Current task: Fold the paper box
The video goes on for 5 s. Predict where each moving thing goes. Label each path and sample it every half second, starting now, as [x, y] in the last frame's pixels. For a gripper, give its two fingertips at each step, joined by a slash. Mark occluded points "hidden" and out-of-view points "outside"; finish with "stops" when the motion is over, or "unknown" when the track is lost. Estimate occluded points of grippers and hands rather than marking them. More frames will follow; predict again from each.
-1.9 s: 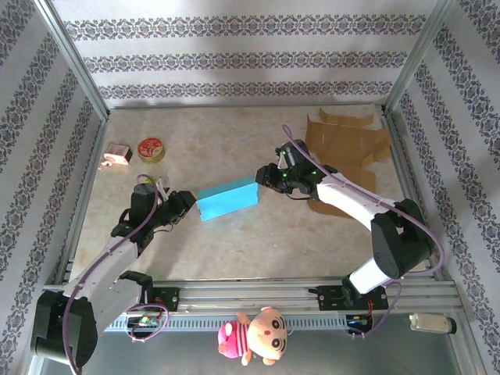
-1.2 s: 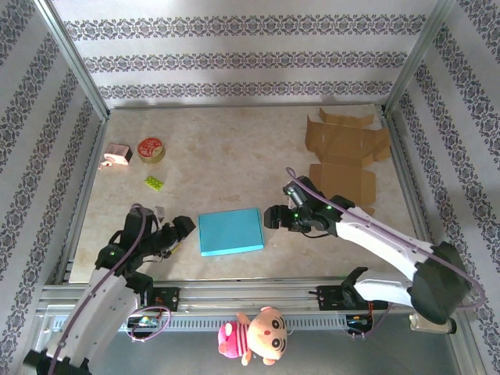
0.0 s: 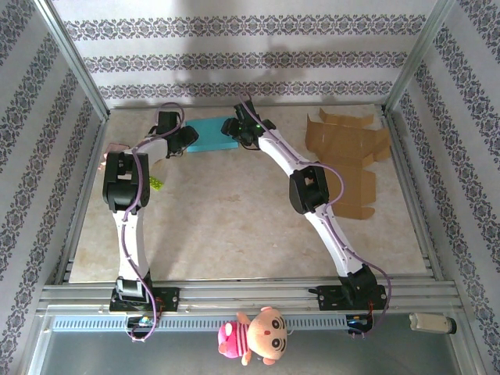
brown cardboard box blank: [345, 162] [345, 162] [345, 162] [345, 162] [325, 169] [287, 190] [270, 205] [268, 196] [268, 188] stops
robot's left gripper: [186, 143]/[194, 136] [171, 125]/[191, 113] [230, 169]/[252, 174] [254, 189]/[274, 201] [245, 184]/[267, 189] [219, 152]/[241, 148] [221, 171]/[231, 169] [231, 156]/[231, 156] [233, 145]/[233, 145] stops
robot's right gripper: [226, 130]/[238, 136] [242, 105]/[266, 113] [339, 149]/[364, 162] [367, 145]/[388, 158] [359, 165]/[359, 165] [305, 190]/[305, 190] [295, 192]/[295, 192] [293, 153]/[320, 146] [283, 148]/[293, 132] [283, 150]/[288, 139] [284, 147]/[290, 130]

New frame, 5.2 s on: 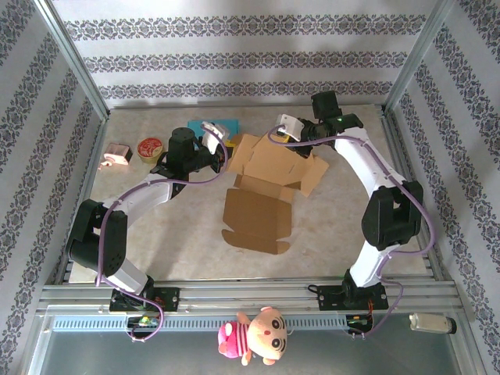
robot's left gripper: [234, 145]/[234, 146] [205, 142]/[214, 140] [225, 152]/[227, 150] [243, 148]/[244, 146] [225, 157]/[231, 155] [228, 170]/[240, 170] [235, 170]/[247, 172] [215, 149]/[235, 160] [233, 150]/[233, 150] [236, 153]/[236, 153] [237, 154]/[237, 155]
robot's right gripper: [285, 144]/[285, 143] [270, 142]/[270, 142] [264, 142]/[264, 142] [263, 144]/[263, 144] [266, 144]/[267, 143] [268, 146]/[268, 146] [269, 146]/[269, 146] [270, 144]/[270, 144] [264, 162]/[269, 147] [267, 127]/[282, 117] [264, 152]/[274, 151]

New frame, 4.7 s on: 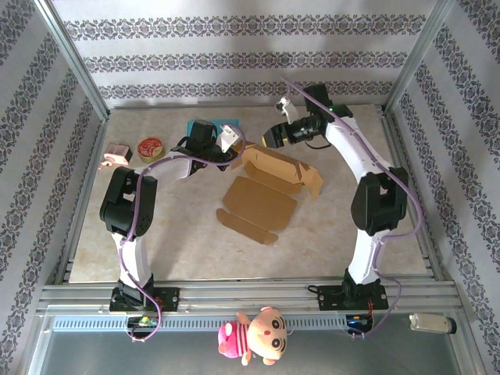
brown cardboard box blank: [268, 191] [269, 195] [270, 195] [270, 196] [268, 196] [265, 197] [266, 199] [266, 199] [270, 199] [271, 199] [264, 201]
robot's left gripper: [236, 153]/[236, 153] [237, 156]/[237, 157] [226, 152]/[236, 160] [228, 169]/[238, 171] [237, 177]/[249, 179] [257, 176]/[261, 177] [244, 171]/[255, 175] [225, 142]/[237, 151] [240, 156]/[241, 157] stops
robot's right gripper: [264, 141]/[277, 137] [264, 153]/[274, 152] [266, 157]/[273, 156] [263, 156]/[271, 153] [262, 157]/[270, 154] [263, 157]/[271, 154] [263, 159]/[271, 155] [262, 160]/[270, 156] [260, 163]/[273, 155] [273, 167]/[286, 164] [272, 173]/[280, 169]

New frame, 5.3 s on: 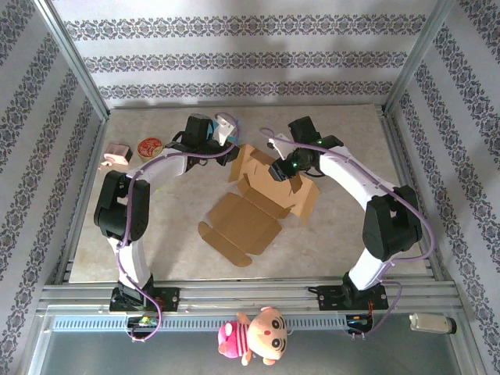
brown cardboard box blank: [259, 202] [267, 187] [272, 179] [269, 180] [265, 183] [262, 183] [261, 184] [261, 184] [261, 184] [259, 184] [255, 183]
robot's left gripper: [238, 149]/[240, 150] [232, 153]/[242, 159] [236, 139]/[245, 146] [246, 141]/[246, 141] [242, 154]/[242, 154] [251, 166]/[256, 166] [235, 161]/[243, 165] [235, 142]/[242, 151] [252, 152]/[256, 160] [253, 151]/[255, 155] [253, 154]/[254, 155]
robot's right gripper: [272, 174]/[280, 167] [277, 162]/[284, 154] [276, 161]/[283, 153] [276, 158]/[283, 150] [276, 155]/[283, 148] [274, 157]/[281, 149] [275, 156]/[282, 148] [274, 157]/[281, 148] [272, 159]/[279, 150] [268, 162]/[277, 152] [265, 161]/[274, 152]

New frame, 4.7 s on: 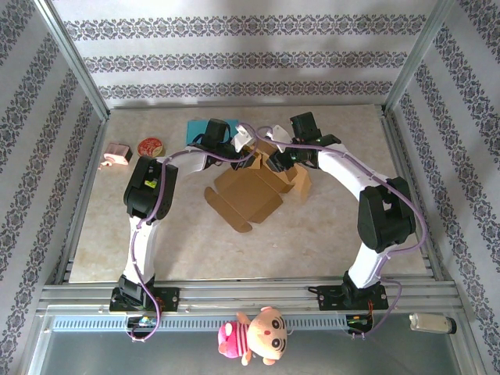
robot's left gripper: [253, 154]/[256, 159] [253, 155]/[254, 156] [247, 157]/[252, 162] [248, 153]/[248, 153] [232, 159]/[243, 162] [222, 136]/[237, 134] [234, 147]/[244, 141] [235, 149]/[242, 144] stops
robot's right gripper: [268, 163]/[276, 154] [261, 161]/[274, 152] [264, 141]/[278, 138] [269, 140]/[284, 141] [285, 124]/[300, 133] [275, 134]/[290, 147] [268, 144]/[281, 156] [261, 147]/[275, 157] [278, 171]/[295, 180] [273, 176]/[289, 181] [262, 169]/[272, 171]

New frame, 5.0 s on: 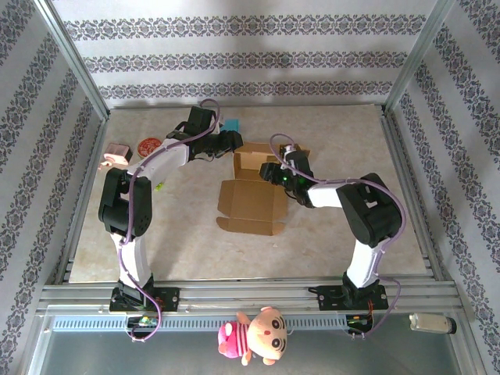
robot's left gripper: [233, 149]/[242, 145] [233, 148]/[242, 144] [235, 149]/[244, 145] [235, 149]/[244, 145] [232, 149]/[244, 144] [212, 148]/[225, 146] [269, 200]/[269, 200] [273, 201]/[273, 201] [272, 199]/[272, 199] [263, 192]/[267, 192] [206, 162]/[220, 160]
robot's right gripper: [262, 169]/[272, 171] [259, 173]/[270, 175] [290, 166]/[313, 166] [287, 170]/[294, 171] [284, 167]/[288, 169] [284, 170]/[287, 170] [284, 169]/[286, 169] [278, 169]/[282, 170] [272, 178]/[275, 179] [278, 181]/[279, 181] [278, 181]/[279, 181]

